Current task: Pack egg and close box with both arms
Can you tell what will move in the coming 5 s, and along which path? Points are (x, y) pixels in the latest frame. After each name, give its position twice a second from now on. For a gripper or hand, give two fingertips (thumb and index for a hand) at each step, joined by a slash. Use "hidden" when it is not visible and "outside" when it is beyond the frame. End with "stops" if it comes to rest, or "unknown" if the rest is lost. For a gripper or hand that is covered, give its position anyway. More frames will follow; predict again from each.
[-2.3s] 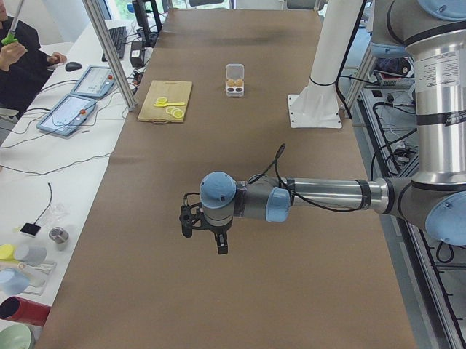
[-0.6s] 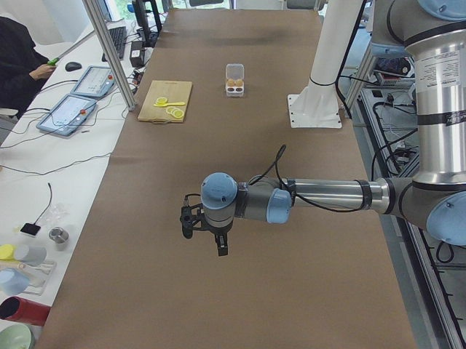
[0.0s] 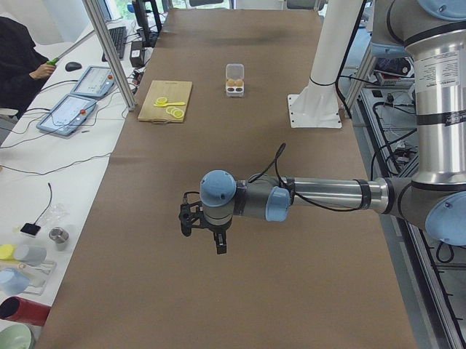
robot's left gripper: (220, 247)/(217, 221) (200, 228)/(200, 202) (185, 187)/(187, 165) (192, 174)/(195, 155) (204, 190)/(208, 173) (212, 190)/(216, 174) (215, 193)/(219, 178) (217, 195)/(221, 180) (219, 197)/(223, 182) (219, 199)/(223, 184) (219, 200)/(223, 185)

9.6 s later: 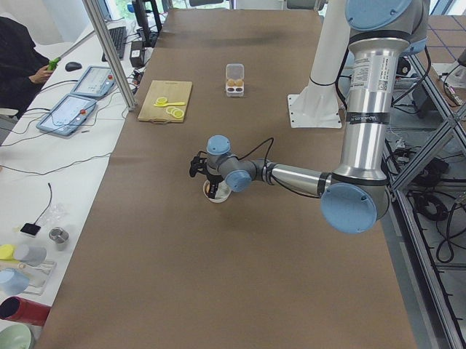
brown egg: (210, 190) (210, 190) (211, 189) (213, 188) (216, 187) (217, 173) (216, 145) (215, 117) (220, 100) (229, 88) (233, 82)
robot's left gripper: (212, 198)/(216, 185) (212, 197)/(215, 185) (211, 197)/(215, 185) (211, 197)/(214, 185) (214, 196)/(218, 185) (220, 188)/(224, 176) (215, 157)/(217, 145) (216, 116)/(217, 104) (231, 100)/(231, 90) (238, 89)/(238, 79) (237, 87)/(237, 77)

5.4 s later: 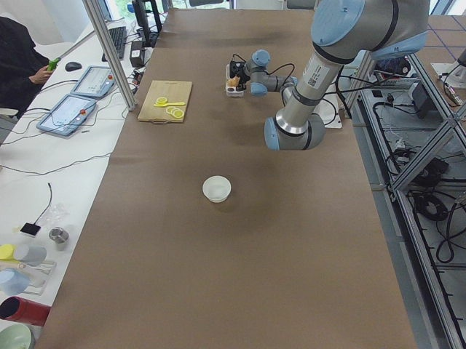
robot's left gripper: (237, 88)/(237, 78) (238, 90)/(238, 75) (235, 87)/(235, 72) (224, 94)/(224, 79) (220, 93)/(221, 77) (218, 93)/(218, 76) (217, 96)/(217, 79) (214, 102)/(213, 86) (212, 104)/(210, 88) (212, 106)/(210, 90) (212, 109)/(211, 93)
robot's right gripper: (229, 3)/outside (229, 3)/outside (228, 2)/outside (227, 5)/(228, 2) (225, 15)/(226, 13) (228, 36)/(228, 36) (232, 50)/(232, 50) (233, 62)/(233, 62) (235, 65)/(235, 65) (236, 69)/(236, 69) (235, 76)/(235, 76)

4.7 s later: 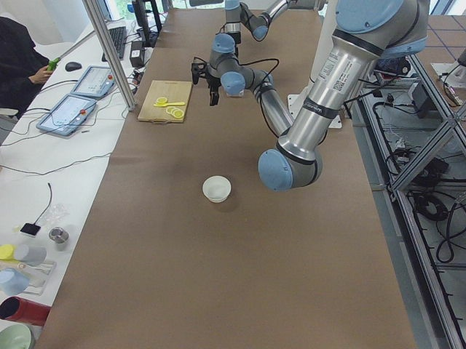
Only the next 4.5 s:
hand on the left: (49, 67)/(53, 71) (49, 67)/(53, 71) (49, 67)/(53, 71) (48, 66)/(52, 70) (45, 64)/(50, 68) (41, 62)/(46, 66) (33, 63)/(39, 66) (33, 64)/(38, 68) stops
hand on the right: outside outside outside outside outside (48, 64)/(52, 66) (34, 46)/(37, 51) (40, 53)/(43, 58) (45, 61)/(49, 64) (51, 69)/(54, 71)
robot's left gripper: (212, 106)/(210, 90) (212, 111)/(211, 95) (212, 113)/(210, 96) (198, 132)/(199, 115) (183, 175)/(191, 157) (192, 219)/(197, 197) (207, 252)/(209, 228) (211, 253)/(210, 227) stops
robot's right gripper: (236, 72)/(236, 72) (233, 76)/(233, 76) (222, 58)/(222, 57) (208, 35)/(212, 34) (209, 16)/(211, 11) (221, 4)/outside outside stops

